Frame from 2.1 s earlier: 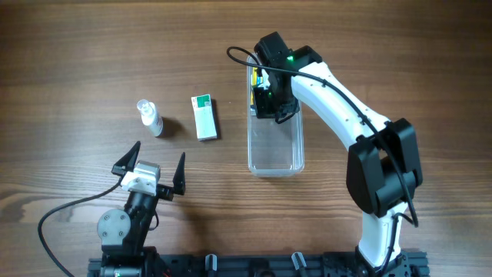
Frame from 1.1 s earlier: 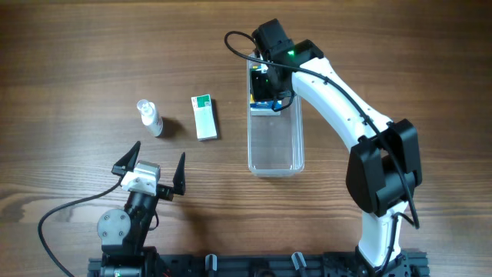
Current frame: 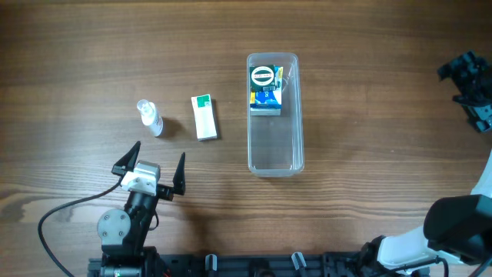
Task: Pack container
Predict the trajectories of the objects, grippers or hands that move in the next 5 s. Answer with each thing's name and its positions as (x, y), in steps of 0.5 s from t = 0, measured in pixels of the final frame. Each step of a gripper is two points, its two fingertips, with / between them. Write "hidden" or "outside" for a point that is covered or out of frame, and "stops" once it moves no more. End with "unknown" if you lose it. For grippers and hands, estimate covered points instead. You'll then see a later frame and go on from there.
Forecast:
white Panadol box: (204, 117) (204, 117) (204, 117) (204, 117) (204, 117) (204, 117) (204, 117) (204, 118) (204, 104) (249, 126) (282, 148)
robot's left gripper: (140, 143)/(182, 154) (166, 141)/(204, 168) (173, 109)/(208, 141) (189, 114)/(231, 110) (185, 123)/(221, 115) (190, 125)/(224, 118) (190, 125)/(223, 119) (197, 126)/(215, 124) (197, 121)/(210, 119) (276, 130)/(294, 130) (275, 137)/(294, 137)
robot's right gripper: (443, 80)/(468, 118) (449, 69)/(473, 107) stops

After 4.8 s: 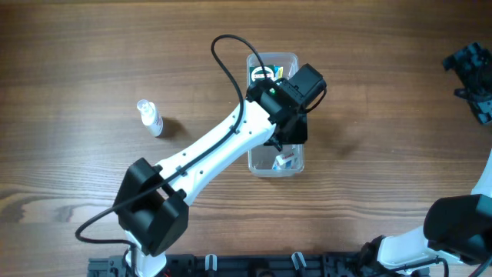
white Panadol box: (283, 148) (281, 148) hidden hidden hidden (271, 141) stops
small white bottle: (151, 118) (151, 118) (151, 118) (151, 118) (151, 118) (151, 118) (151, 118) (151, 118) (151, 119) (153, 122) (157, 129)
robot's left gripper: (279, 137)/(297, 137) (278, 150)/(294, 151) (297, 176)/(297, 176) (280, 162)/(280, 162) (267, 139)/(276, 139) (172, 76)/(214, 71) (126, 112)/(166, 104) (136, 113)/(173, 111) (142, 116)/(172, 116) (145, 116)/(164, 116) (150, 127)/(166, 126)

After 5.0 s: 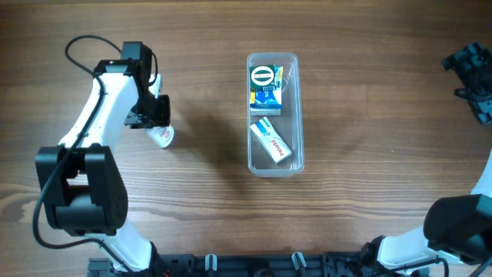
small white bottle: (157, 129) (162, 115) (272, 122) (262, 143) (261, 153) stops
robot's left gripper: (150, 127)/(166, 126) (158, 111)/(169, 110) (264, 117)/(276, 119) (257, 137)/(267, 134) (255, 150)/(265, 146) (254, 149)/(269, 143) (254, 118)/(279, 112) (166, 150)/(217, 140) (177, 147)/(228, 152) (179, 147)/(215, 161) (153, 150)/(191, 161)

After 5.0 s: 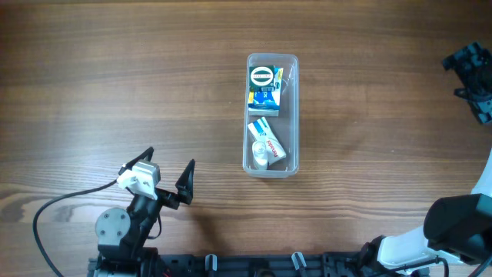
robot's left gripper: (153, 149)/(192, 161) (146, 144)/(185, 154) stops
robot's right gripper: (449, 69)/(473, 107) (449, 69)/(473, 107) (449, 69)/(473, 107) (449, 69)/(473, 107) (470, 61)/outside (449, 129)/(479, 164) (358, 132)/(388, 135) (350, 142)/(388, 136) (338, 148)/(377, 139) (341, 147)/(381, 139) (341, 146)/(382, 139)

